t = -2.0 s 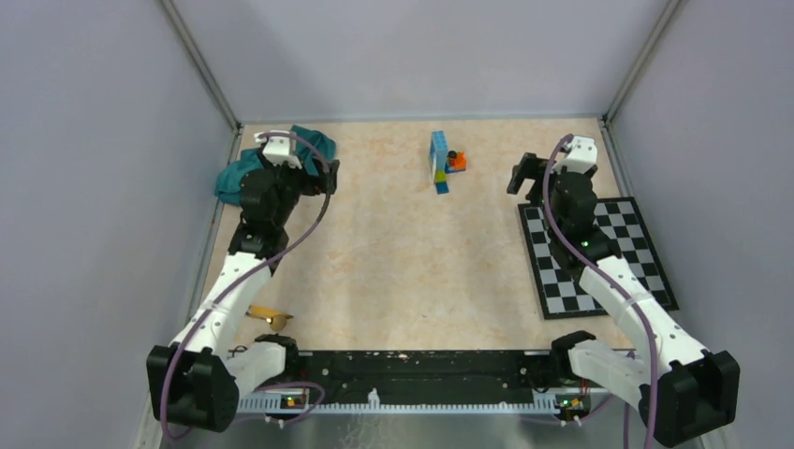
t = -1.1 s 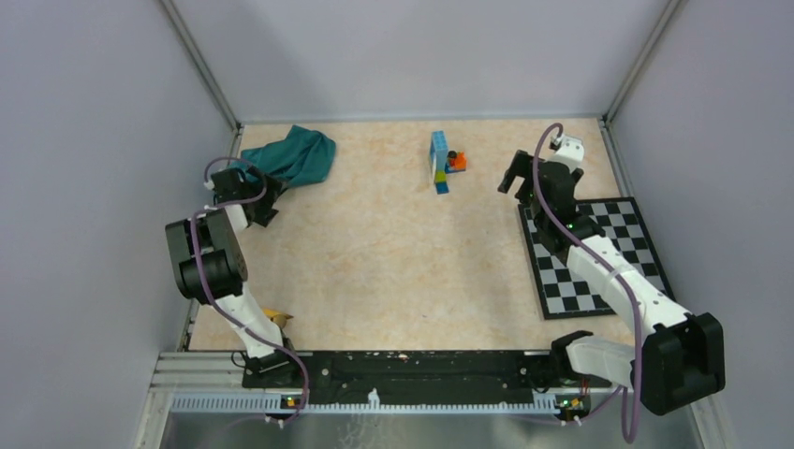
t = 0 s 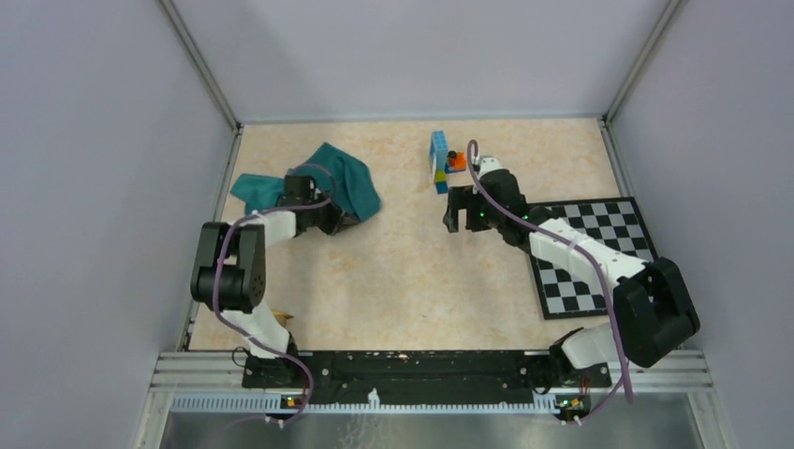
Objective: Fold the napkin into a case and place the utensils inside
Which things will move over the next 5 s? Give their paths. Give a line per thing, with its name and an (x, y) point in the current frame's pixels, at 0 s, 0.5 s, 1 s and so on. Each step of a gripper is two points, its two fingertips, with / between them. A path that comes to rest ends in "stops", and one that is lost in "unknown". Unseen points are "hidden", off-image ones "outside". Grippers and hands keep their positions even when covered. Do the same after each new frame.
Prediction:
teal cloth napkin: (314, 187) (379, 243) (406, 265) stops
blue and orange toy block structure: (445, 160) (445, 160) (449, 157) (455, 152) (460, 146) (466, 141) (472, 135) stops
robot's left gripper: (358, 220)/(358, 220) (419, 314)/(423, 313) (388, 275)/(416, 271) (347, 256)/(374, 244) (348, 253)/(375, 241) (351, 253)/(377, 242) (352, 253)/(378, 243) (326, 248)/(351, 232) (322, 232)/(342, 220) (326, 225)/(343, 215) (330, 225)/(338, 220)
robot's right gripper: (446, 219)/(476, 214) (457, 223)/(485, 227) (439, 248)/(455, 249) (419, 214)/(440, 213) (390, 176)/(417, 171) (410, 179)/(437, 174) (448, 170)/(476, 170) (475, 182)/(504, 185) (433, 199)/(455, 194) (432, 213)/(450, 207) (441, 213)/(441, 213)

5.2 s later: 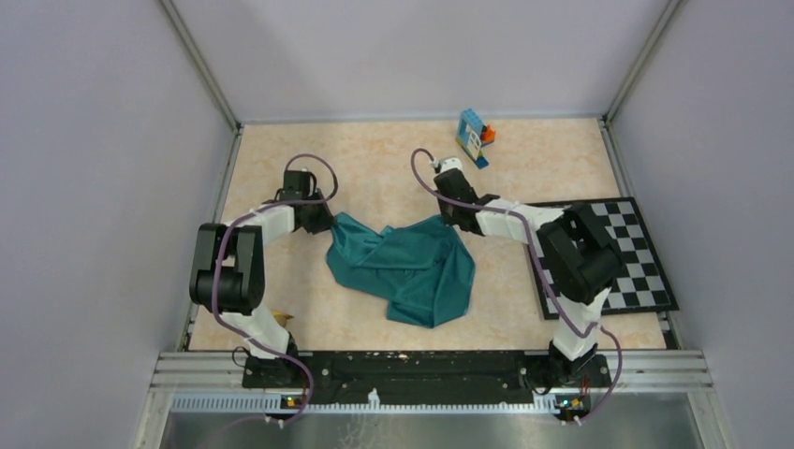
teal cloth napkin: (406, 265) (406, 265) (406, 265) (406, 265) (404, 255) (394, 203) (392, 221) (390, 239) (392, 246) (393, 242) (395, 239)
robot's left gripper: (331, 226)/(336, 223) (332, 232)/(333, 232) (327, 233)/(327, 233) (328, 239)/(328, 239) (316, 230)/(316, 230) (272, 170)/(272, 170) (219, 170)/(219, 170) (280, 142)/(280, 142) (293, 173)/(316, 158) (317, 203)/(342, 189) (341, 248)/(364, 235)
robot's right gripper: (451, 212)/(451, 212) (448, 194)/(460, 192) (438, 217)/(453, 212) (435, 220)/(440, 218) (450, 209)/(450, 209) (482, 141)/(482, 141) (521, 148)/(521, 148) (486, 109)/(486, 109) (438, 135)/(459, 131) (428, 186)/(450, 182) (448, 219)/(462, 221)

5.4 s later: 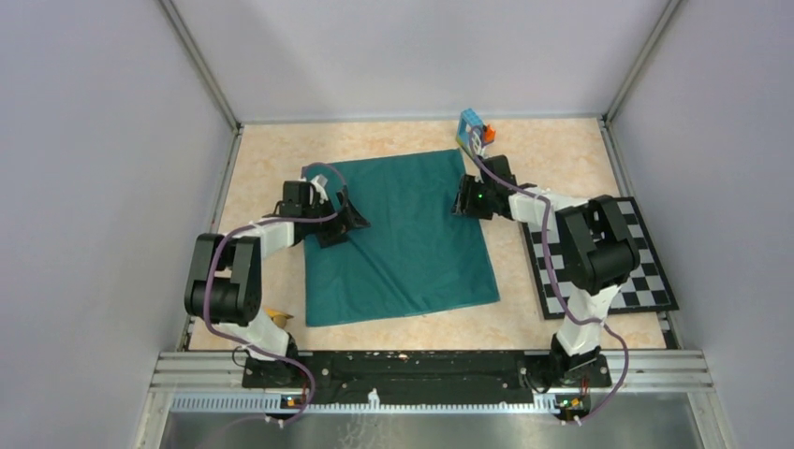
robot's left gripper: (347, 238)/(368, 224) (329, 236)/(354, 222) (317, 290)/(338, 265) (311, 303)/(332, 275) (311, 309)/(331, 281) (311, 309)/(332, 280) (310, 307)/(331, 278) (306, 313)/(326, 284) (308, 322)/(324, 303) (308, 327)/(319, 312) (310, 330)/(319, 314)
robot's right gripper: (454, 212)/(468, 215) (453, 217)/(480, 216) (494, 288)/(515, 297) (492, 291)/(509, 301) (490, 290)/(503, 298) (492, 285)/(505, 293) (490, 292)/(499, 298) (493, 295)/(493, 295) (496, 292)/(496, 292) stops

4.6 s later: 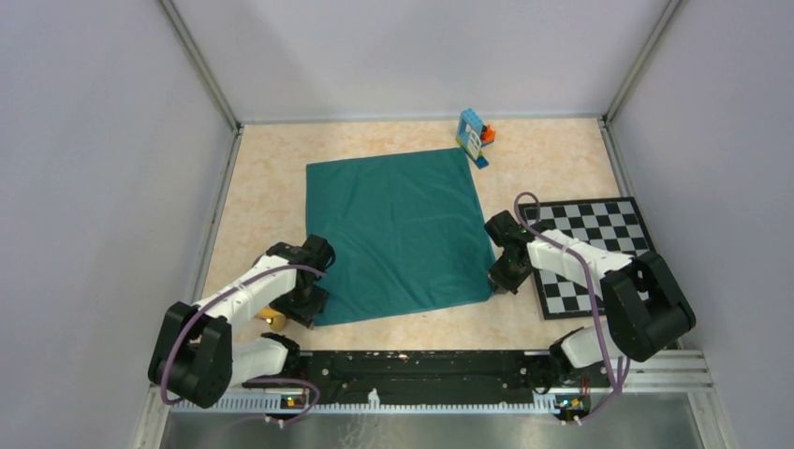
teal cloth napkin: (396, 234) (396, 234) (396, 234) (393, 229) (378, 235) (389, 252) (399, 255) (402, 250) (402, 260) (402, 267) (402, 271)
robot's left gripper: (309, 327)/(318, 313) (311, 329)/(319, 315) (319, 319)/(319, 318) (318, 295)/(318, 295) (258, 217)/(258, 217) (271, 151)/(271, 151) (298, 165)/(298, 165) (320, 187)/(320, 187) (313, 260)/(313, 260) (315, 296)/(315, 296) (315, 308)/(315, 308)
robot's right gripper: (496, 291)/(496, 291) (496, 289)/(496, 289) (495, 290)/(495, 290) (485, 275)/(485, 275) (492, 210)/(492, 210) (502, 146)/(502, 146) (480, 156)/(480, 156) (461, 176)/(461, 176) (475, 241)/(475, 241) (482, 270)/(482, 270) (487, 285)/(487, 285)

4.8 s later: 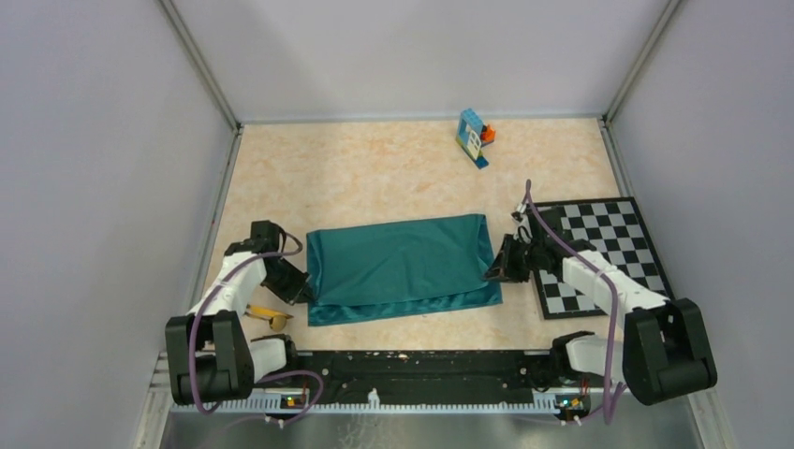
robot's left gripper: (314, 300)/(314, 300) (314, 313)/(314, 313) (313, 313)/(313, 313) (314, 317)/(314, 317) (292, 294)/(310, 272) (327, 240)/(341, 222) (324, 241)/(338, 223) (319, 233)/(337, 216) (313, 238)/(331, 220) (303, 234)/(324, 217) (322, 236)/(339, 220)
robot's right gripper: (485, 277)/(485, 277) (488, 287)/(488, 287) (490, 292)/(490, 292) (491, 295)/(491, 295) (492, 262)/(508, 267) (462, 225)/(469, 227) (466, 218)/(476, 223) (457, 207)/(470, 212) (463, 210)/(476, 216) (465, 209)/(481, 213) (464, 235)/(478, 239)

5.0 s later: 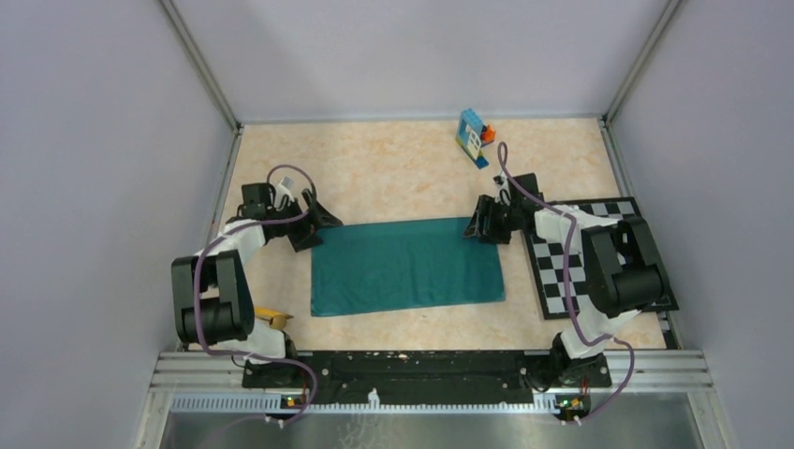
teal cloth napkin: (406, 265) (402, 254) (402, 253) (402, 253) (402, 253) (402, 253) (413, 252) (427, 250) (409, 253) (402, 255) (394, 257)
robot's left gripper: (323, 239)/(340, 222) (319, 238)/(337, 219) (313, 225)/(334, 211) (315, 225)/(338, 216) (315, 222)/(339, 215) (315, 223)/(339, 215) (314, 222)/(338, 215) (315, 223)/(339, 215) (314, 222)/(338, 215) (308, 220)/(334, 213) (306, 220)/(333, 213)
robot's right gripper: (464, 236)/(478, 240) (458, 218)/(471, 222) (471, 217)/(485, 218) (483, 237)/(501, 236) (481, 241)/(496, 239) (481, 241)/(489, 240) (493, 237)/(493, 237) (508, 226)/(508, 226) (410, 234)/(410, 234) (380, 249)/(380, 249) (369, 250)/(369, 250)

